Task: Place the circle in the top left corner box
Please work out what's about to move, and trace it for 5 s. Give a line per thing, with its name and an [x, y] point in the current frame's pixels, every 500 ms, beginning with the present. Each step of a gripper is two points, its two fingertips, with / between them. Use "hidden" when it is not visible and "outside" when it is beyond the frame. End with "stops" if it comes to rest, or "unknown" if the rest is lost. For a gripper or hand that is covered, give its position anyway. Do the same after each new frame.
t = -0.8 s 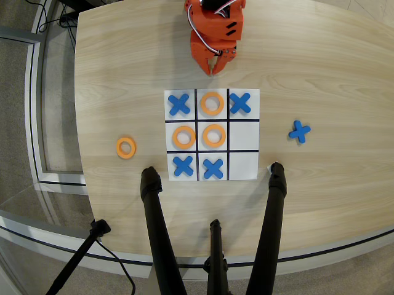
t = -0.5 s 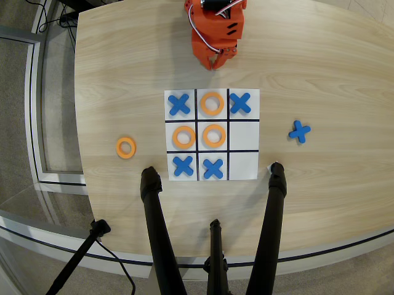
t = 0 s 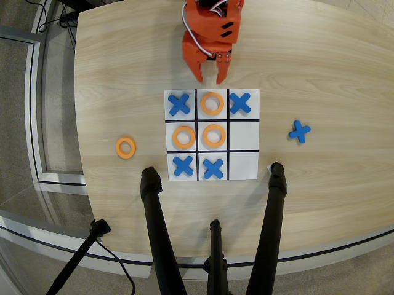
orange ring: [126, 147] [126, 147] [126, 147] [126, 147] [126, 148] [127, 145] [131, 130] [134, 115] [152, 113] [190, 130] [229, 147]
gripper: [202, 82]/[212, 83] [156, 132]/[166, 136] [129, 154]/[138, 158] [127, 155]/[135, 160] [131, 155]/[139, 160] [130, 150]/[139, 155] [152, 106]/[162, 111] [149, 109]/[151, 110] [142, 125]/[144, 126] [239, 121]/[241, 121] [261, 142]/[263, 143]

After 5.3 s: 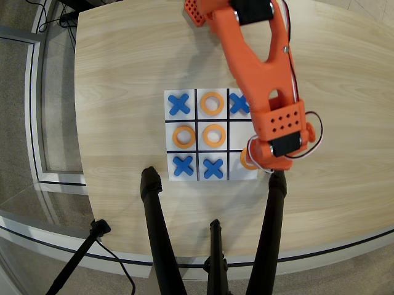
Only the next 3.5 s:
orange ring: [252, 158] [247, 162] [243, 166] stops
gripper: [259, 160]/[261, 160] [254, 170]/[256, 171] [251, 169]/[253, 170] [247, 166]/[253, 167] [224, 153]/[236, 155] [210, 76]/[220, 76] [185, 66]/[185, 66] [153, 16]/[153, 17]

